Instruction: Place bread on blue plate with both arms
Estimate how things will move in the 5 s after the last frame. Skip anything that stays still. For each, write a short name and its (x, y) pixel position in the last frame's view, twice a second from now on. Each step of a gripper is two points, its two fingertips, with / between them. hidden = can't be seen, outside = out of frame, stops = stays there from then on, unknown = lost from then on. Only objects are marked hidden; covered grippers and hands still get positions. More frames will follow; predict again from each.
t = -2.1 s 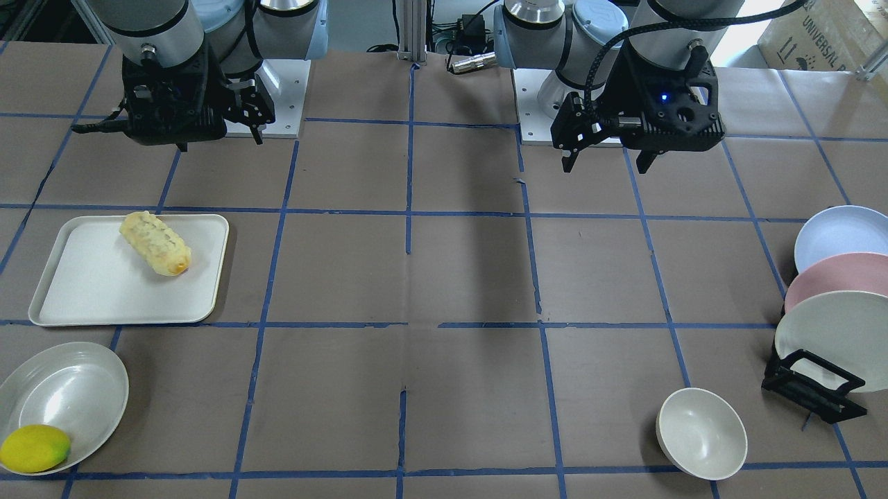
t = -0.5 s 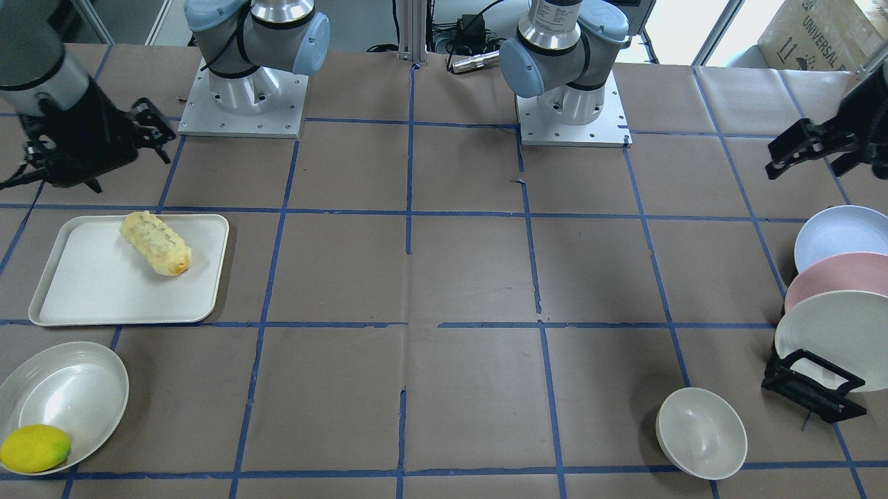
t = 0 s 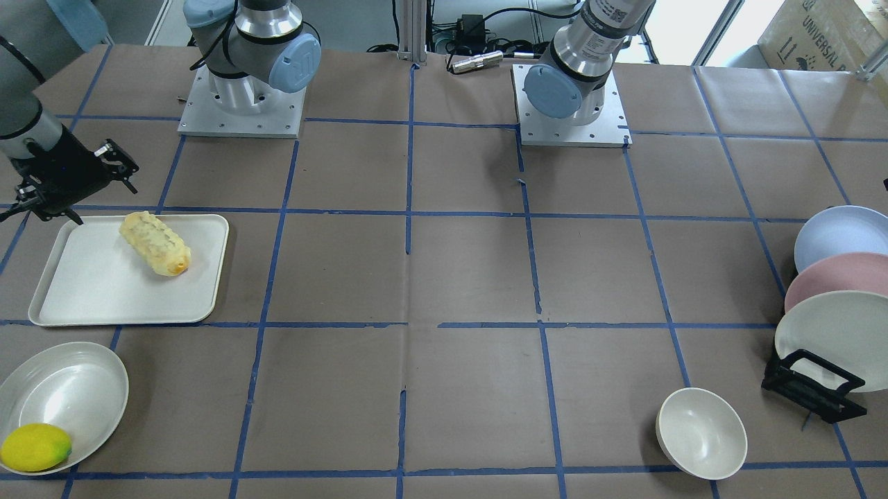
yellow bread roll: (155, 243) (155, 243) (155, 243) (155, 243) (156, 246) (158, 250) (172, 248) (185, 227) (209, 153) (245, 157) (247, 158)
blue plate: (846, 247) (846, 247) (846, 247) (846, 247) (851, 247) (855, 248) (849, 248) (847, 245) (853, 232) (861, 218) (844, 196)
robot's left gripper: outside/(887, 186) outside outside outside outside/(883, 252) outside outside outside outside outside outside
robot's right gripper: (135, 194)/(84, 223) (176, 216)/(130, 243) (171, 236)/(126, 265) (182, 235)/(140, 263) (178, 239)/(147, 258) (164, 248)/(157, 252) (172, 243)/(165, 246) (188, 181)/(180, 185) (211, 136)/(204, 140) (242, 138)/(235, 142) (242, 140)/(235, 143)

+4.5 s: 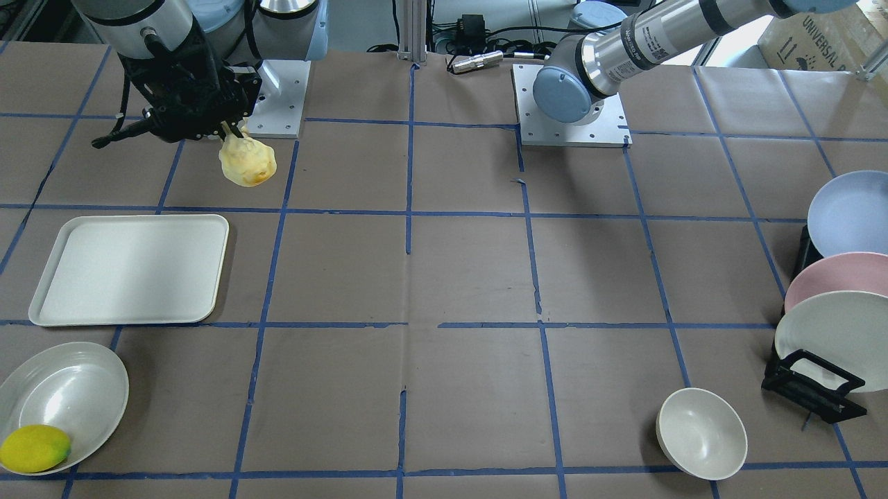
yellow bread roll: (246, 157) (247, 158) (248, 159) (249, 160) (250, 163) (250, 167) (265, 191) (320, 278) (363, 336) (381, 339) (399, 341)
blue plate: (862, 218) (843, 195) (825, 172) (780, 169) (658, 220) (536, 272) (441, 312) (425, 320) (415, 324) stops
robot's left gripper: outside outside outside (828, 190)/(827, 190) (687, 258)/(686, 258) (569, 297)/(567, 297) (492, 315)/(490, 314) (464, 326)/(449, 326) (536, 323)/(488, 323) (605, 271)/(546, 271) (636, 215)/(568, 213)
robot's right gripper: (242, 138)/(235, 142) (242, 140)/(235, 143) (243, 140)/(236, 143) (243, 141)/(236, 144) (242, 141)/(236, 144) (243, 141)/(236, 144) (256, 169)/(249, 173) (326, 264)/(319, 267) (370, 323)/(363, 325) (408, 333)/(387, 341) (415, 307)/(363, 322)

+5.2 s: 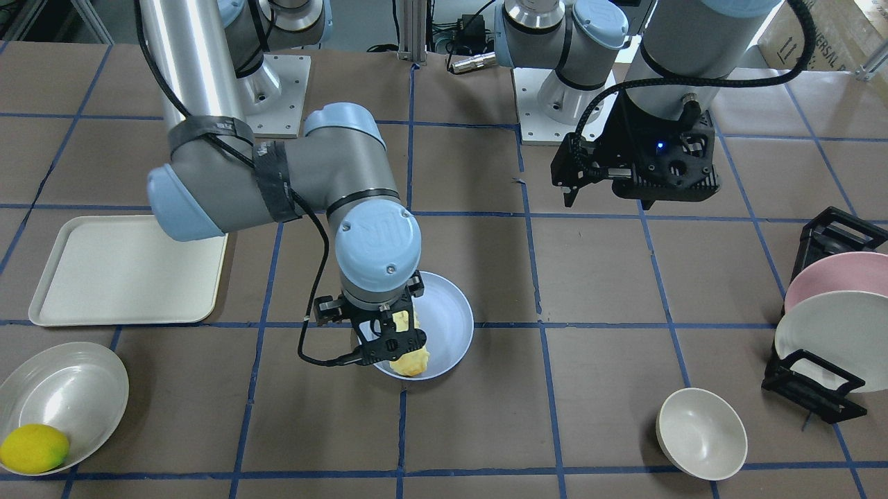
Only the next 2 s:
robot's left gripper: (639, 205)/(570, 202) (647, 181)/(577, 178) (660, 165)/(592, 160) (659, 181)/(591, 177) (674, 181)/(604, 179)
robot's right gripper: (397, 299)/(341, 314) (264, 221)/(195, 239) (207, 134)/(135, 147) (215, 139)/(143, 146) (216, 145)/(144, 149)

